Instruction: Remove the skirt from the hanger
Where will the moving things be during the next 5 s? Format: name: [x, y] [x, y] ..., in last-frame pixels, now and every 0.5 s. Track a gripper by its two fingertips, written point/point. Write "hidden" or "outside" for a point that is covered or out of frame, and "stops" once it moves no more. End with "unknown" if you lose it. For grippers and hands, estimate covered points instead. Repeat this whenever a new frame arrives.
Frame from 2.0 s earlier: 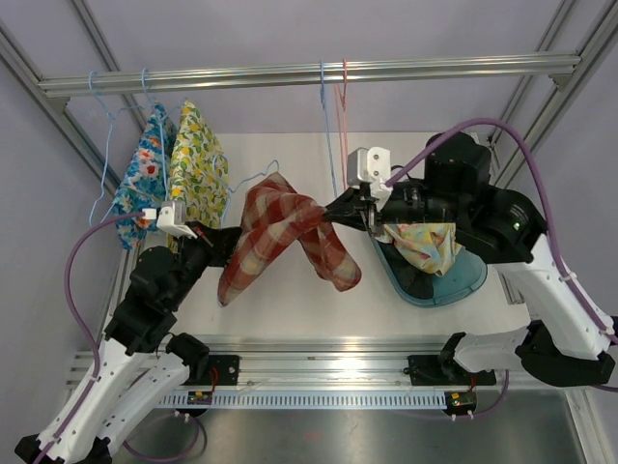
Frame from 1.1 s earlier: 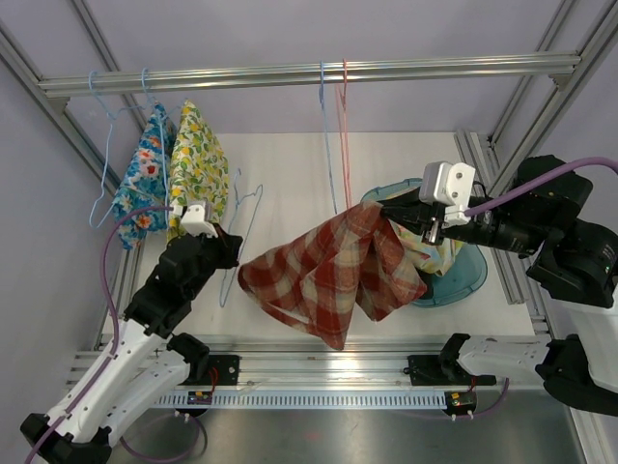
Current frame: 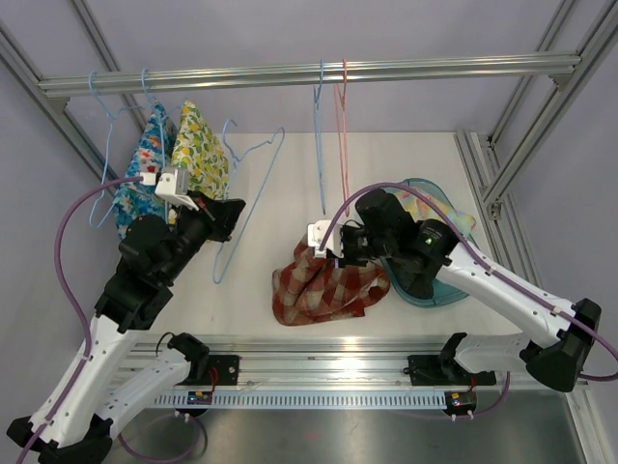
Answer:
red plaid skirt: [326, 285] [323, 285] [323, 285] [323, 285] [323, 285] [323, 285] [323, 285] [323, 286] [324, 287] [346, 283] [396, 240]
light blue wire hanger: [243, 190] [259, 167] [280, 146] [290, 133] [303, 134] stops
robot's left gripper: [243, 200]/[243, 200] [258, 181]/[258, 181] [279, 153]/[280, 153] [293, 135]/[293, 135] [304, 140]/[304, 140] [291, 145]/[321, 141] [256, 167]/[290, 169] [232, 228]/[263, 232] [227, 237]/[257, 240] [223, 234]/[254, 239] [222, 231]/[255, 237]
robot's right gripper: [328, 253]/[328, 253] [340, 276]/[340, 239] [357, 280]/[360, 241] [358, 284]/[362, 246] [358, 286]/[362, 248] [356, 292]/[356, 254] [349, 298]/[340, 261] [319, 301]/[304, 268] [309, 289]/[309, 289] [364, 256]/[364, 256] [441, 190]/[441, 190]

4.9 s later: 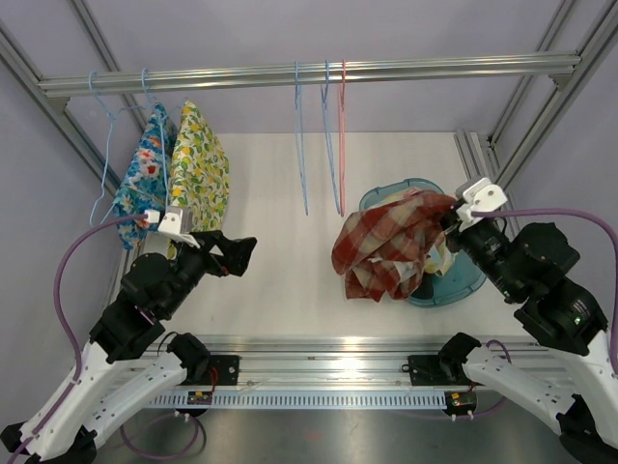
red plaid skirt: [391, 244] [428, 215] [429, 220] [424, 235] [422, 243] stops
yellow lemon-print skirt: [198, 181] [198, 181] [198, 181] [198, 181] [198, 181] [198, 181] [198, 181] [197, 175] [200, 173] [219, 195] [237, 217]
light blue wire hanger: [166, 145] [166, 145] [166, 145] [166, 145] [166, 145] [166, 145] [166, 145] [166, 141] [169, 140] [187, 162] [204, 184]
robot's left gripper: [222, 232]/[254, 238] [220, 224]/[253, 233] [209, 213]/[243, 223] [189, 190]/[227, 194] [176, 162]/[219, 156] [157, 161]/[197, 148] [148, 170]/[178, 158] [173, 158]/[174, 158] [170, 138]/[170, 138] [190, 167]/[190, 167] [214, 199]/[214, 199]
robot's right gripper: [431, 197]/[431, 197] [464, 151]/[464, 151] [451, 168]/[451, 168] [413, 226]/[413, 226] [409, 239]/[413, 237] [406, 230]/[430, 213] [404, 236]/[427, 218] [402, 237]/[425, 218] [399, 234]/[420, 211] [397, 252]/[408, 219] [376, 280]/[371, 240]

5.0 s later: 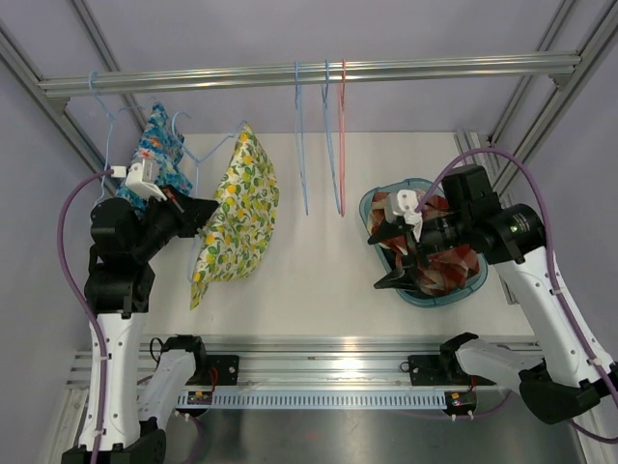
yellow lemon-print skirt: [238, 218] [248, 236] [240, 247] [236, 248] [239, 240] [263, 247] [295, 264] [331, 267] [327, 283] [306, 298] [307, 302]
light blue wire hanger: [206, 186] [219, 207] [210, 214] [206, 216] [205, 214] [209, 230] [211, 248] [214, 245] [217, 226] [218, 192] [234, 153]
robot's left gripper: [216, 201]/[216, 201] [234, 222]/[235, 221] [230, 219]/[230, 219] [228, 211]/[228, 211] [226, 211]/[226, 211] [226, 244]/[226, 244] [221, 258]/[221, 258] [222, 257]/[222, 257] [227, 240]/[228, 240] [231, 209]/[231, 209] [244, 166]/[244, 166]
robot's right gripper: [374, 284]/[368, 243] [310, 311]/[298, 269] [255, 307]/[257, 267] [227, 310]/[234, 270] [239, 273]/[239, 273] [279, 220]/[279, 220] [322, 213]/[322, 213] [334, 204]/[334, 204] [319, 242]/[319, 242] [334, 281]/[333, 273] [348, 298]/[343, 261]

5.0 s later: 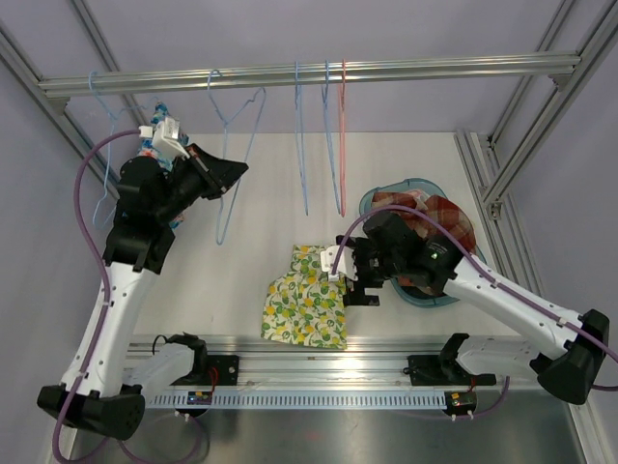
yellow lemon-print skirt: [307, 303] [307, 303] [307, 303] [308, 303] [310, 304] [313, 304] [356, 305] [398, 263] [428, 198] [440, 188] [414, 206]
light blue wire hanger: [235, 151] [249, 135] [254, 138] [258, 140] stops
robot's left gripper: [246, 164]/[246, 164] [264, 149]/[264, 149] [266, 154]/[278, 148] [228, 174]/[258, 172] [195, 228]/[229, 227] [186, 242]/[219, 239] [180, 238]/[215, 237] [179, 233]/[215, 236] [174, 231]/[211, 235] [167, 228]/[206, 234] [166, 223]/[205, 227]
robot's right gripper: [348, 298]/[343, 261] [350, 300]/[346, 262] [350, 302]/[346, 263] [342, 311]/[335, 274] [326, 308]/[326, 273] [333, 303]/[333, 303] [376, 286]/[376, 286] [426, 211]/[426, 211] [476, 129]/[476, 129] [481, 142]/[481, 142] [433, 191]/[433, 191]

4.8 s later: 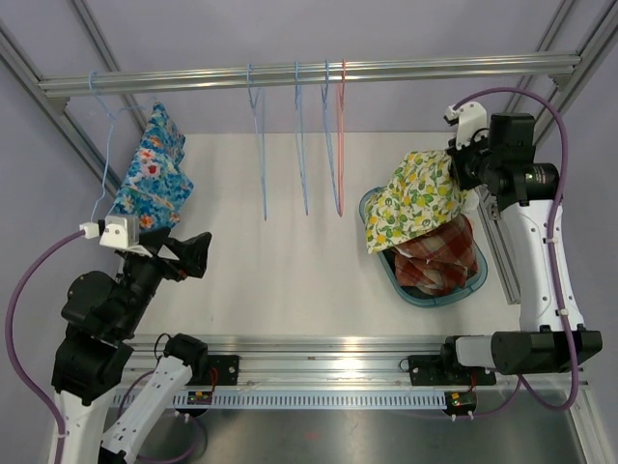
yellow lemon-print skirt: [418, 200] [407, 217] [406, 221] [406, 224] stops
blue floral skirt: [154, 178] [154, 178] [154, 178] [154, 178] [154, 178] [154, 178] [154, 178] [154, 178] [167, 181] [185, 182] [203, 184]
light blue wire hanger: [118, 147] [118, 147] [118, 147] [118, 147] [118, 147] [118, 147] [118, 147] [118, 147] [118, 144] [135, 144] [154, 143]
robot's left gripper: [170, 227]/[209, 232] [166, 214]/[205, 216] [157, 197]/[198, 197] [147, 192]/[189, 186] [132, 172]/[178, 161] [106, 170]/[143, 148] [67, 187]/[107, 171] [82, 182]/[110, 174] [135, 170]/[136, 169] [140, 146]/[141, 146] [161, 159]/[161, 159]
robot's right gripper: [452, 172]/[452, 172] [412, 248]/[412, 248] [407, 263]/[409, 262] [411, 245]/[426, 230] [412, 236]/[428, 219] [408, 239]/[423, 221] [406, 230]/[419, 213] [404, 220]/[417, 202] [405, 221]/[417, 203] [402, 227]/[412, 207] [401, 236]/[408, 212]

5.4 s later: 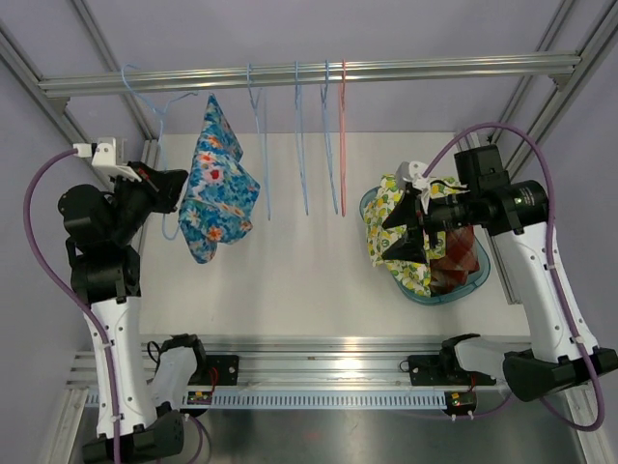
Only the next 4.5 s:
blue floral skirt: [216, 185] [223, 217] [225, 250] [226, 276] [222, 274] [238, 270] [266, 263] [301, 263] [356, 285] [342, 294]
light blue wire hanger: [168, 143] [181, 174] [185, 205] [188, 230] [191, 229] [200, 232] [193, 235] [191, 233] [190, 228] [193, 214]
robot's left gripper: [185, 170]/[185, 170] [207, 219]/[207, 219] [204, 245]/[205, 245] [207, 246]/[207, 246] [209, 245]/[210, 245] [210, 255]/[210, 255] [201, 255]/[202, 255] [198, 255]/[198, 255] [199, 251]/[200, 251] [199, 248]/[199, 248]
robot's right gripper: [382, 255]/[382, 226] [335, 279]/[326, 246] [255, 298]/[251, 263] [231, 296]/[235, 267] [231, 284]/[231, 284] [257, 266]/[257, 266] [325, 231]/[325, 231] [357, 209]/[357, 209] [348, 231]/[348, 231] [330, 255]/[330, 255]

